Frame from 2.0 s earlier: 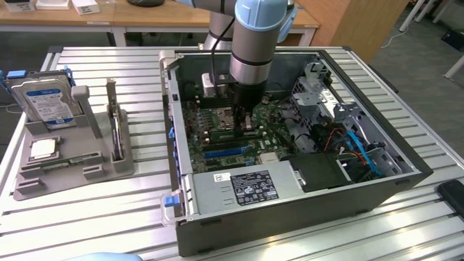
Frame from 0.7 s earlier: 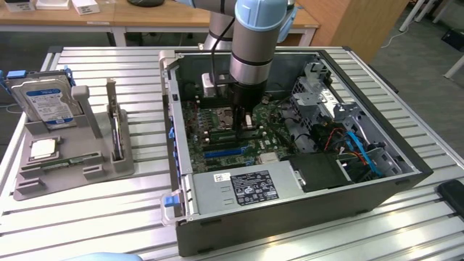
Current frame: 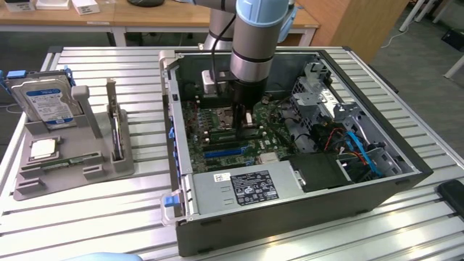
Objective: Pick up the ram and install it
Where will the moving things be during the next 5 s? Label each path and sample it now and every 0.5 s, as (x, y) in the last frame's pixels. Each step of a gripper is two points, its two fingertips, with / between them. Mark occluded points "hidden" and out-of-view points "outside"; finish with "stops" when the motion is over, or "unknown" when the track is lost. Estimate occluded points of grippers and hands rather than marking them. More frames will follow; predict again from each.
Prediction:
gripper: (236, 129)/(239, 139) (236, 127)/(239, 138) (236, 126)/(239, 137) (236, 124)/(239, 135) (236, 123)/(239, 134) (236, 120)/(239, 131) (236, 116)/(239, 128) stops

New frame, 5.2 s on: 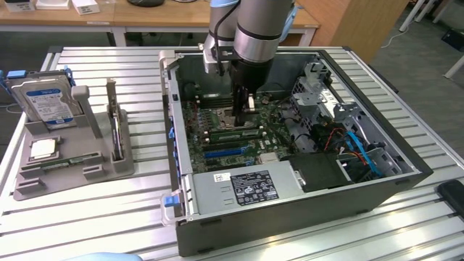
gripper: (236, 115)/(239, 126) (237, 119)/(238, 123) (237, 121)/(237, 121) (239, 121)/(239, 121) (248, 120)/(248, 120) (257, 119)/(257, 119) (263, 118)/(263, 118) (263, 119)/(263, 119) (263, 121)/(263, 121) (263, 123)/(263, 123) (262, 126)/(262, 126)

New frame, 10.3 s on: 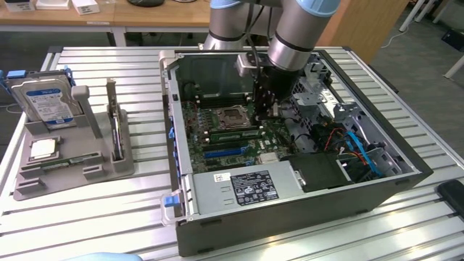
gripper: (255, 124)/(255, 124) (250, 124)/(250, 124) (242, 125)/(242, 125) (234, 126)/(234, 126) (226, 127)/(226, 127) (223, 127)/(223, 127) (223, 127)/(223, 127) stops

